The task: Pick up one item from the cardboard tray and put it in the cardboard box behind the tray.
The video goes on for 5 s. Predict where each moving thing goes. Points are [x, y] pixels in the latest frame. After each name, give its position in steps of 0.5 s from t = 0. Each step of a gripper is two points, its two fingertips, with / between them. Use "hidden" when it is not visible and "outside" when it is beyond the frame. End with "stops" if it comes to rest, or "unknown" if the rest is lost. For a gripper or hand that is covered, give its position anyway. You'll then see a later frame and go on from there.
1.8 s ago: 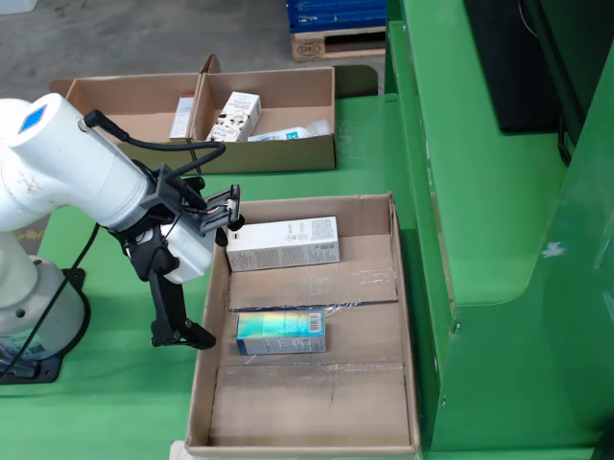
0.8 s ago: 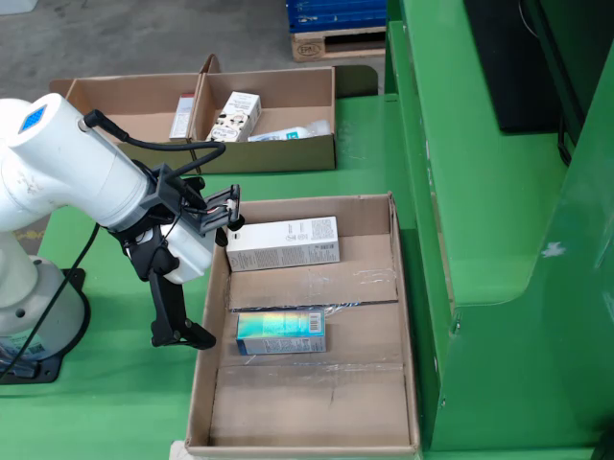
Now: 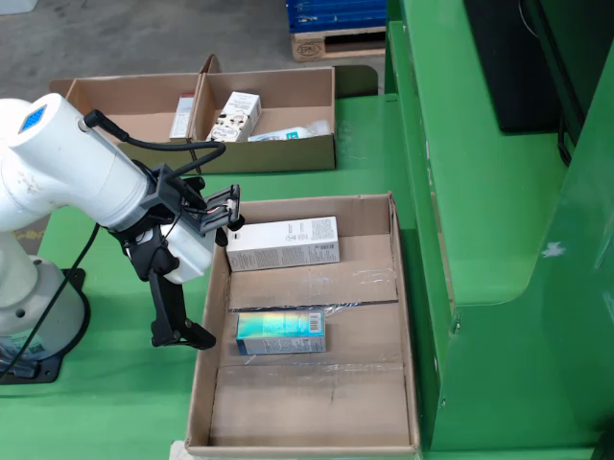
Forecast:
robot's right gripper: [223, 247]/[213, 337] [223, 247]/[213, 337] [223, 247]/[213, 337] [223, 247]/[213, 337] [223, 247]/[213, 337] [223, 247]/[213, 337] [235, 241]/[229, 327] [244, 233]/[242, 316] [255, 239]/[255, 320] [259, 243]/[261, 324] [258, 255]/[259, 335]

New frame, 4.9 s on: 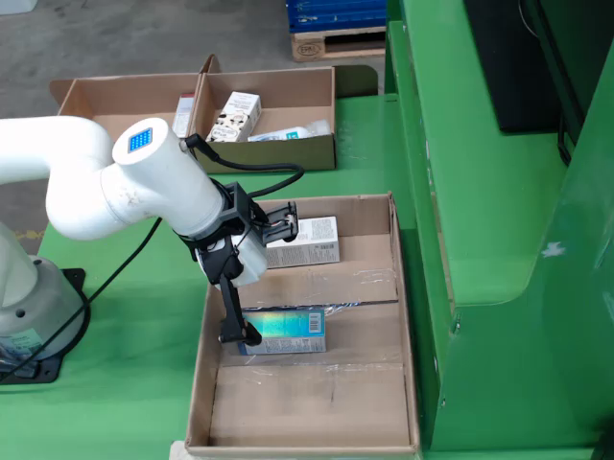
robot's right gripper: [257, 253]/[259, 333] [259, 259]/[260, 339] [264, 263]/[267, 342] [271, 270]/[274, 348] [278, 274]/[282, 352] [280, 283]/[284, 360] [278, 290]/[280, 367] [278, 293]/[279, 369] [280, 302]/[282, 366] [283, 313]/[284, 353] [285, 318]/[286, 349]

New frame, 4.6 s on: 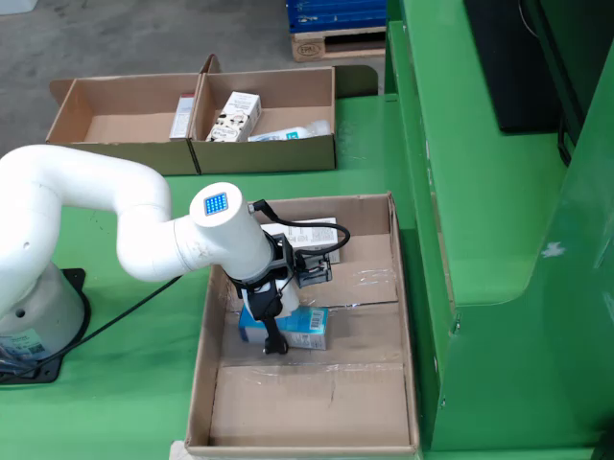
shiny blue carton: [283, 326] [285, 327] [285, 327] [285, 325] [282, 317] [283, 301] [286, 269] [282, 239] [280, 223] [280, 211] [277, 196]
robot's right gripper: [284, 315]/[286, 349] [285, 318]/[286, 349] [285, 318]/[286, 349] [285, 319]/[286, 349] [282, 318]/[282, 348] [288, 281]/[291, 311] [290, 255]/[294, 285] [285, 236]/[290, 266] [279, 211]/[285, 240] [282, 207]/[290, 235] [275, 192]/[287, 216]

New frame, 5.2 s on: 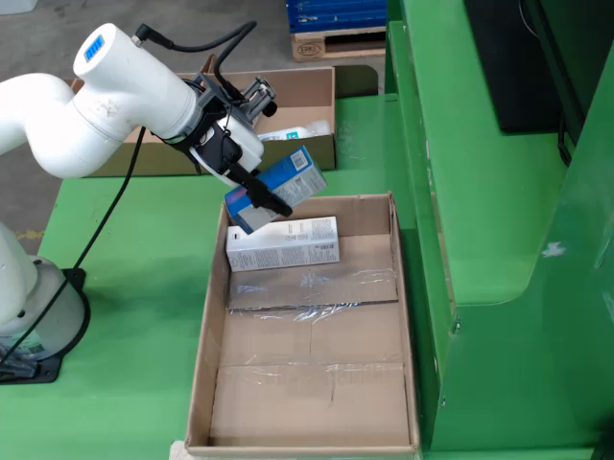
shiny blue carton: [275, 190] [265, 167] [248, 151] [238, 145] [237, 141] [232, 139] [225, 128] [221, 118] [221, 118] [226, 102] [238, 70]
robot's right gripper: [272, 184]/[286, 206] [258, 162]/[276, 179] [242, 151]/[262, 162] [231, 147]/[254, 155] [226, 145]/[251, 150] [224, 147]/[250, 149] [217, 135]/[243, 135] [211, 125]/[237, 123] [211, 116]/[237, 114] [219, 115]/[244, 110] [228, 79]/[251, 72]

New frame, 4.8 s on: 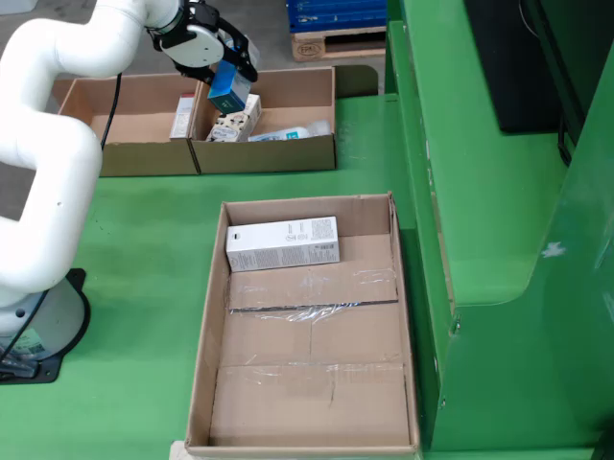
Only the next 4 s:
shiny blue carton: [233, 76] [246, 62] [270, 86] [288, 103] [285, 106] [285, 106] [297, 109] [302, 110] [302, 110]
robot's right gripper: [225, 85]/[249, 79] [235, 73]/[258, 65] [277, 100]/[295, 90] [283, 112]/[301, 102] [283, 117]/[301, 106] [280, 118]/[302, 104] [268, 120]/[305, 97] [261, 122]/[307, 92] [261, 122]/[307, 92]

